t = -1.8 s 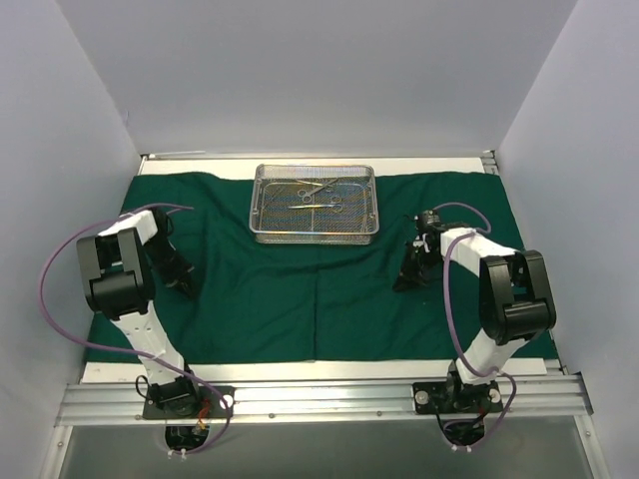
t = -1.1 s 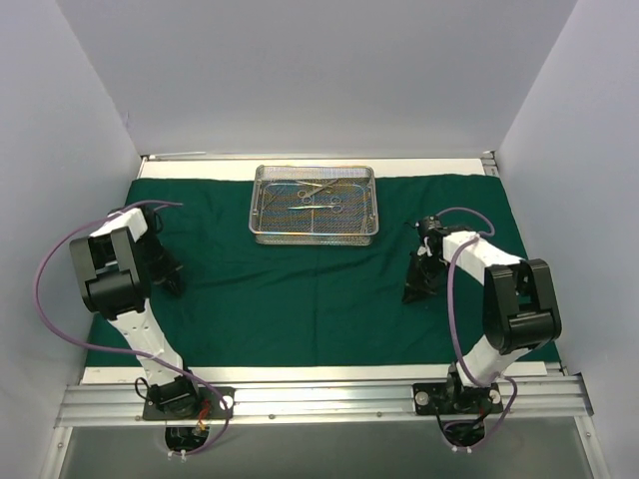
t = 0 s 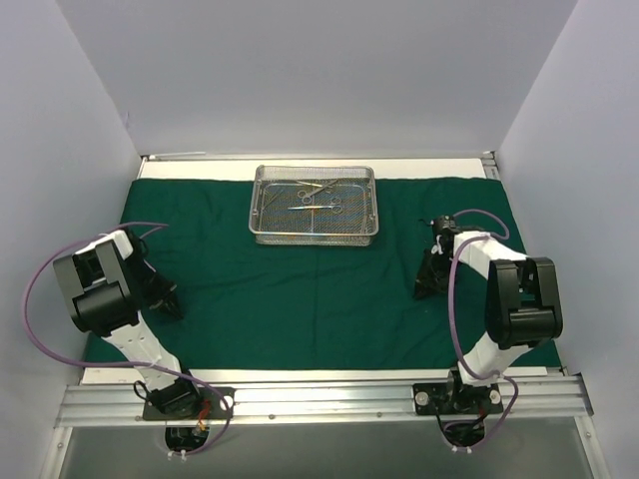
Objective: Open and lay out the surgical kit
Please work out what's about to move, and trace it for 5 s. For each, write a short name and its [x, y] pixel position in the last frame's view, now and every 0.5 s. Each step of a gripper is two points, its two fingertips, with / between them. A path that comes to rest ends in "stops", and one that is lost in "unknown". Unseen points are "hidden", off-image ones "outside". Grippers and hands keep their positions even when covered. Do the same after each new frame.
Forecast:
wire mesh tray: [313, 205] [313, 205] [313, 205] [313, 205] [313, 205] [313, 205] [313, 204] [315, 200] [333, 187] [394, 238] [397, 266]
long steel scissors: [316, 207] [316, 207] [316, 207] [316, 207] [316, 207] [316, 207] [316, 206] [318, 202] [336, 188] [375, 243] [381, 277]
steel scissors: [318, 191] [318, 191] [318, 191] [318, 191] [318, 191] [318, 191] [318, 190] [319, 185] [336, 168] [378, 225] [390, 260]
small ring-handled clamp: [315, 185] [315, 185] [315, 185] [315, 185] [315, 185] [315, 185] [315, 184] [316, 180] [334, 162] [383, 212] [390, 242]
thin steel tweezers: [272, 199] [272, 199] [272, 199] [272, 199] [272, 199] [272, 199] [272, 198] [272, 194] [287, 177] [337, 225] [341, 253]
left gripper: [178, 318]/[182, 315] [178, 319]/[182, 316] [174, 313]/[178, 310] [171, 281]/[179, 276] [211, 215]/[229, 204] [237, 202]/[253, 195] [251, 208]/[264, 204] [255, 205]/[260, 203] [268, 193]/[274, 191] [324, 232]/[330, 230] [329, 257]/[335, 255]
right gripper: [414, 296]/[418, 298] [433, 284]/[437, 286] [430, 280]/[435, 283] [416, 233]/[434, 241] [368, 184]/[396, 191] [368, 194]/[391, 198] [369, 195]/[384, 197] [371, 191]/[376, 193] [395, 181]/[400, 183] [460, 236]/[465, 239] [461, 262]/[466, 265]

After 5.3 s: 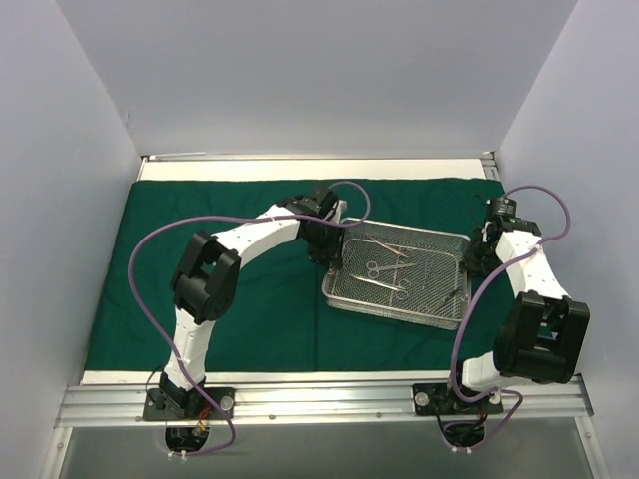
long steel scissors: [382, 284] [382, 285] [382, 285] [382, 285] [382, 285] [384, 283] [390, 275] [374, 251] [349, 223] [340, 224] [331, 226]
left gripper: [330, 268]/[338, 266] [337, 251]/[344, 214] [292, 240]/[287, 201] [273, 239]/[260, 199] [267, 242]/[253, 203] [266, 243]/[249, 204] [268, 242]/[250, 204] [294, 244]/[276, 206] [331, 246]/[312, 207] [330, 248]/[317, 223] [327, 250]/[321, 238]
right gripper: [461, 267]/[467, 270] [434, 233]/[461, 251] [393, 266]/[415, 261] [379, 287]/[395, 273] [380, 289]/[391, 277] [382, 288]/[387, 282] [386, 278]/[390, 274] [371, 253]/[375, 252] [347, 225]/[352, 226] [338, 222]/[352, 224] [329, 220]/[352, 224]

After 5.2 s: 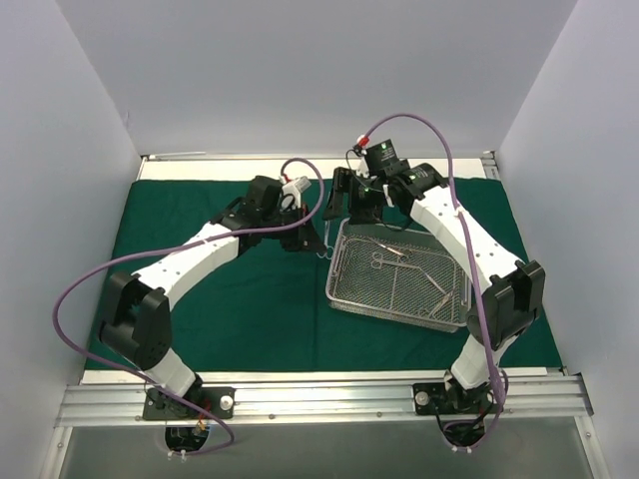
long steel scissors: [327, 228] [272, 214] [252, 197] [267, 199] [292, 205] [295, 208] stops
left gripper: [326, 250]/[323, 245] [272, 236]/[269, 231] [250, 216]/[248, 212] [265, 215]/[263, 211] [290, 220]/[288, 216] [294, 223]/[292, 219] [287, 225]/[296, 215] [270, 215]/[294, 207] [254, 212]/[282, 210] [242, 222]/[272, 221] [238, 221]/[267, 218]
right gripper: [326, 220]/[352, 224] [340, 210]/[369, 214] [353, 220]/[382, 224] [363, 223]/[392, 227] [373, 223]/[402, 228] [377, 224]/[406, 230] [378, 227]/[408, 233] [383, 232]/[411, 236] [387, 247]/[409, 244] [386, 263]/[399, 256] [386, 267]/[393, 263]

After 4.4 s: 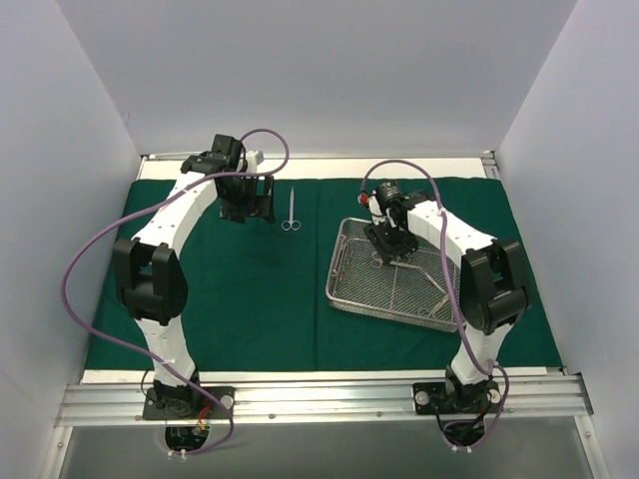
steel scissors: [394, 263] [391, 265] [388, 264] [365, 238] [356, 211] [347, 207] [333, 219] [330, 245] [331, 248] [336, 220] [330, 175]
left gripper: [244, 223]/[274, 222] [239, 221]/[268, 219] [246, 221]/[273, 214] [285, 224]/[306, 219] [339, 241]/[331, 211] [346, 244]/[341, 237] [326, 258]/[323, 253] [321, 286]/[319, 280] [314, 283]/[312, 277] [294, 244]/[291, 238] [287, 194]/[283, 190]
right gripper: [385, 262]/[401, 254] [386, 266]/[395, 261] [385, 267]/[390, 264] [362, 233]/[367, 233] [356, 208]/[360, 211] [352, 205]/[365, 213] [349, 210]/[368, 218] [340, 234]/[354, 239] [341, 238]/[346, 241] [352, 209]/[355, 213] [349, 169]/[352, 173]

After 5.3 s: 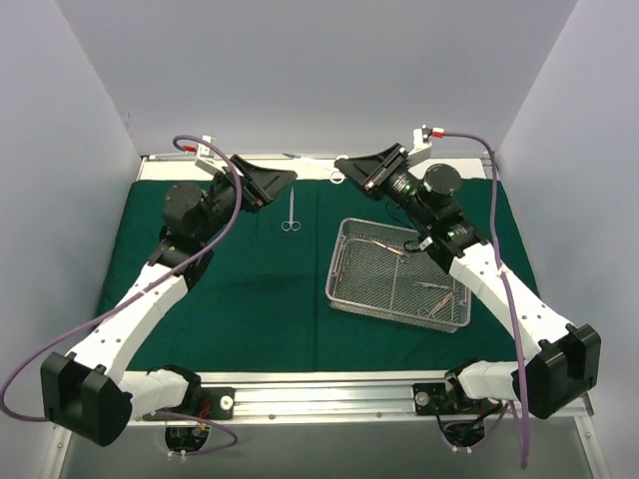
steel scissors: [316, 166] [311, 164] [297, 169] [275, 192] [267, 209] [269, 212] stops
left gripper: [297, 177]/[293, 173] [305, 164]/[301, 160] [298, 161]/[295, 156] [275, 184]/[275, 179] [268, 204]/[271, 200] [270, 208]/[274, 204] [272, 208]/[276, 205] [268, 206]/[274, 203] [263, 204]/[270, 201] [257, 202]/[266, 199] [266, 198]/[277, 194]
right gripper: [334, 163]/[337, 167] [329, 164]/[332, 169] [330, 162]/[347, 173] [363, 182]/[393, 193] [388, 205]/[416, 210] [396, 211]/[424, 216] [400, 214]/[428, 219] [401, 218]/[428, 222] [399, 223]/[426, 225] [398, 228]/[423, 229] [392, 250]/[414, 247]

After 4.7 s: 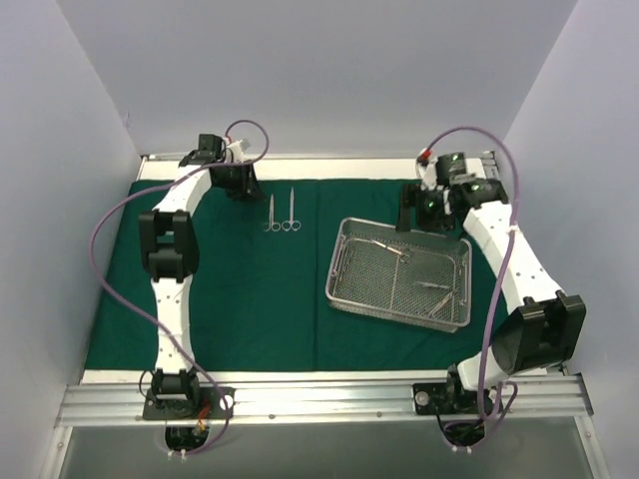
small ring-handled clamp: [391, 249] [391, 249] [391, 250] [388, 252] [384, 254] [373, 265] [373, 265] [373, 265] [372, 265] [371, 263] [367, 249]
left gripper: [255, 201]/[265, 198] [274, 197]/[286, 193] [263, 220]/[274, 214] [263, 224]/[275, 218] [265, 229]/[277, 223] [291, 238]/[301, 233] [301, 241]/[311, 236] [298, 247]/[308, 242] [298, 247]/[308, 242] [298, 248]/[308, 243] [304, 249]/[314, 243]
right gripper: [397, 231]/[422, 231] [388, 263]/[407, 258] [386, 256]/[401, 251] [384, 257]/[394, 254] [382, 258]/[387, 257] [367, 251]/[377, 250] [361, 250]/[379, 249] [363, 253]/[380, 255] [364, 256]/[375, 256] [365, 254]/[370, 254] [361, 241]/[366, 241]

